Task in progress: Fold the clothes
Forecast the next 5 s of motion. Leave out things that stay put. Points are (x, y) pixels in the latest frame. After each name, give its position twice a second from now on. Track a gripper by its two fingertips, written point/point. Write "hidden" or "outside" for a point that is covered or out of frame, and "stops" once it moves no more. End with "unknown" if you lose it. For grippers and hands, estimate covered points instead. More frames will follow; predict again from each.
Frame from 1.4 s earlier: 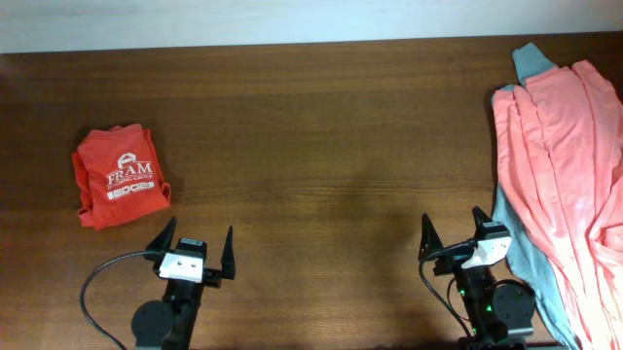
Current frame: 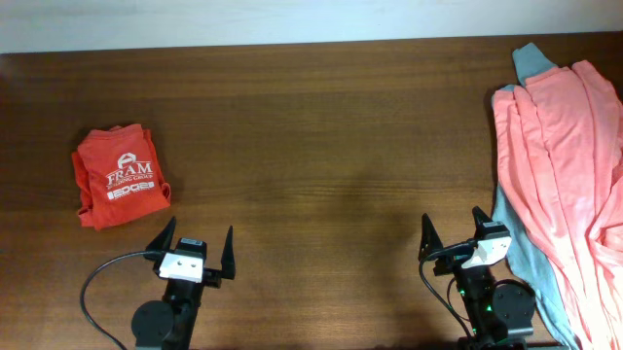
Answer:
pink t-shirt: (568, 185) (568, 185) (568, 185) (568, 185) (568, 185) (568, 185) (568, 183) (567, 180) (552, 178) (482, 179) (436, 181)
robot's left gripper: (174, 219)/(227, 227) (174, 219)/(227, 227) (171, 218)/(224, 226) (173, 202)/(225, 210) (176, 201)/(227, 210) (176, 201)/(227, 210) (176, 201)/(227, 210) (176, 201)/(227, 210) (176, 201)/(227, 210) (176, 201)/(228, 210) (199, 197)/(246, 207)
robot's right gripper: (426, 216)/(474, 209) (426, 216)/(473, 209) (448, 211)/(500, 211) (455, 184)/(511, 188) (508, 214)/(551, 232) (522, 219)/(540, 227) (520, 219)/(548, 230) (528, 226)/(537, 229) (485, 179)/(486, 179) (336, 152)/(343, 149) (403, 130)/(454, 127)

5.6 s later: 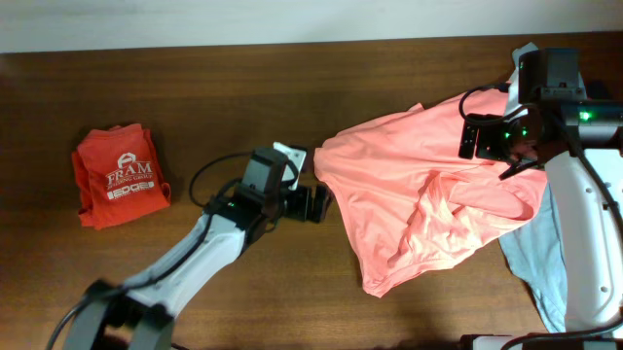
pink t-shirt: (434, 182) (434, 182) (380, 171) (327, 161) (323, 160) (323, 160) (323, 160) (323, 160) (322, 160) (316, 156) (302, 161)
robot's left gripper: (291, 185)/(331, 195) (308, 159)/(343, 174) (317, 165)/(317, 165) (190, 125)/(229, 119) (286, 200)/(326, 209) (304, 210)/(339, 235) (308, 219)/(330, 234) (310, 231)/(325, 242) (312, 231)/(322, 238) (287, 229)/(287, 229) (205, 217)/(205, 217)

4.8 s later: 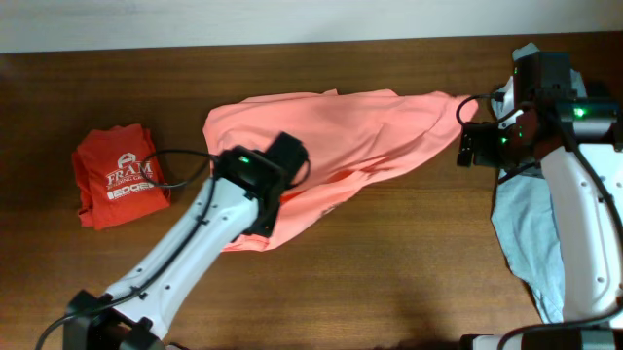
pink t-shirt: (311, 156) (290, 170) (290, 170) (290, 170) (292, 171) (302, 162) (300, 193) (315, 194) (333, 124) (340, 124) (351, 160)
robot's left gripper: (238, 221)/(238, 221) (171, 212)/(171, 212) (175, 205)/(175, 205) (176, 203)/(176, 203) (176, 203)/(176, 203) (164, 169)/(164, 169) (94, 185)/(94, 185) (137, 125)/(137, 125) (145, 56)/(145, 56) (170, 141)/(170, 141) (192, 220)/(192, 220)
robot's right gripper: (463, 154)/(518, 163) (451, 146)/(502, 153) (428, 149)/(470, 153) (431, 155)/(448, 156) (439, 162)/(439, 162) (473, 130)/(474, 130) (548, 145)/(549, 146) (527, 105)/(527, 105) (536, 55)/(536, 55) (518, 136)/(519, 136) (510, 214)/(510, 214)

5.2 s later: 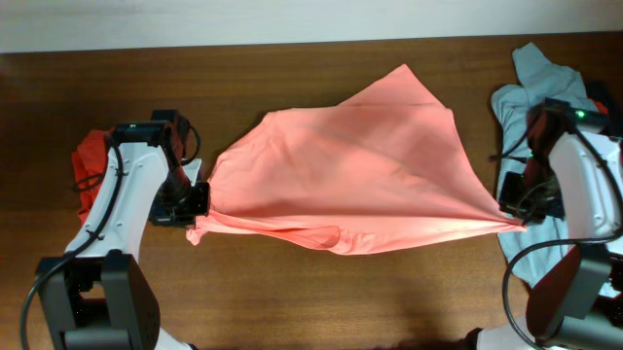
pink t-shirt: (355, 172) (358, 172) (373, 182) (363, 202) (355, 127) (358, 128) (356, 147) (350, 173) (350, 184) (350, 175) (348, 173)
robot's left gripper: (193, 227)/(193, 227) (186, 218)/(186, 218) (147, 190)/(147, 190) (149, 133)/(149, 133) (179, 53)/(179, 53) (166, 103)/(166, 103) (200, 198)/(200, 198) (193, 229)/(193, 229) (189, 232)/(189, 232) (200, 219)/(200, 219) (195, 215)/(195, 215)
robot's right gripper: (521, 225)/(522, 225) (525, 227)/(526, 227) (579, 183)/(579, 183) (596, 140)/(596, 141) (547, 70)/(547, 70) (556, 112)/(556, 112) (511, 207)/(511, 207) (519, 228)/(520, 228) (519, 243)/(519, 243) (487, 173)/(487, 173) (473, 156)/(475, 156)

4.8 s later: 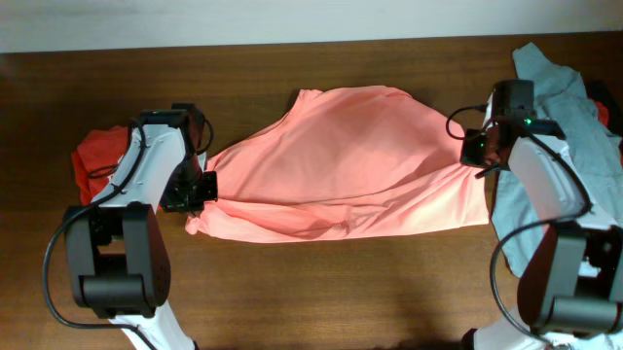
robot's left gripper: (198, 216)/(198, 216) (193, 225)/(193, 225) (187, 230)/(187, 230) (184, 231)/(189, 229) (175, 231)/(191, 226) (162, 215)/(194, 204) stops
robot's right gripper: (478, 155)/(478, 155) (469, 155)/(472, 155) (471, 144)/(473, 145) (454, 145)/(482, 151) (459, 154)/(473, 156) (443, 181)/(458, 182) (449, 222)/(465, 224) (454, 231)/(468, 233) (458, 158)/(477, 162) (449, 171)/(467, 175) (462, 196)/(463, 196)

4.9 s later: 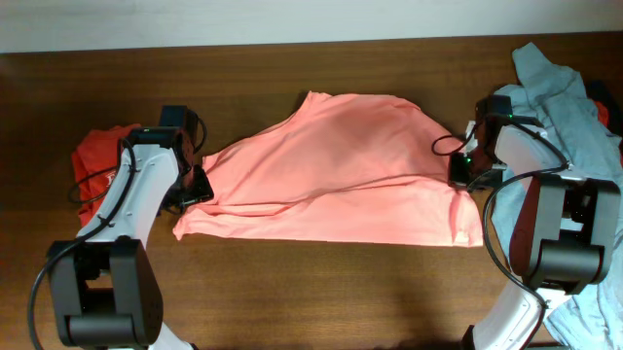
pink t-shirt: (345, 179) (348, 185) (352, 190) (352, 191) (352, 191) (347, 190) (339, 190) stops
robot's left gripper: (161, 211)/(196, 201) (161, 210)/(196, 201) (166, 147)/(208, 145) (192, 149)/(222, 150) (208, 150)/(228, 151) (208, 153)/(208, 153) (193, 142)/(197, 142) (193, 142)/(201, 141) (217, 141)/(225, 141) (221, 143)/(230, 143) (225, 152)/(234, 152)
robot's right gripper: (460, 188)/(460, 188) (469, 219)/(473, 220) (475, 175)/(501, 180) (479, 166)/(503, 171) (479, 166)/(503, 171) (479, 166)/(503, 171) (477, 148)/(504, 153) (442, 109)/(474, 114) (407, 109)/(434, 111) (411, 122)/(415, 123) (418, 128)/(419, 128)

